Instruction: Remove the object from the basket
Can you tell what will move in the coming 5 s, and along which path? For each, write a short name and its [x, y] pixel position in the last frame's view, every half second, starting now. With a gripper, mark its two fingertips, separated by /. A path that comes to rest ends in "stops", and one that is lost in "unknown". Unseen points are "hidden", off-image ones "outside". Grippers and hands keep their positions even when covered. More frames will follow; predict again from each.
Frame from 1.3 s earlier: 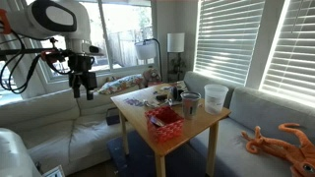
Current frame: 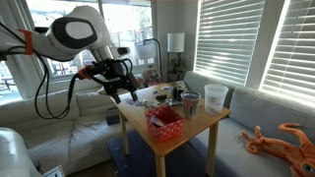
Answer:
flat purple and white packet: [157, 121] [157, 121] [157, 121] [158, 121] [158, 121] [159, 121] [159, 121] [159, 121] [159, 121] [161, 120] [162, 116]
gripper: [136, 100]/[121, 103] [147, 106]/[129, 108] [149, 104]/[131, 107] [160, 109]/[141, 112] [161, 114]/[145, 116] [162, 114]/[146, 115] [165, 115]/[149, 114] [167, 115]/[152, 115] [166, 116]/[153, 116] [161, 116]/[158, 116] [159, 109]/[159, 109]

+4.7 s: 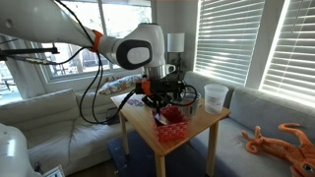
flat purple and white packet: [162, 120] [162, 114] [162, 100] [156, 79] [150, 75] [145, 81] [149, 85] [148, 91] [148, 95] stops
gripper: [159, 115]/[159, 115] [160, 105]/[160, 105] [158, 89]/[158, 89] [152, 70]/[152, 70] [144, 68]/[144, 68] [139, 74]/[139, 75] [143, 79]/[142, 79] [140, 87]/[140, 87] [143, 91]/[140, 94] [147, 95]/[137, 100] [144, 86]/[131, 89]

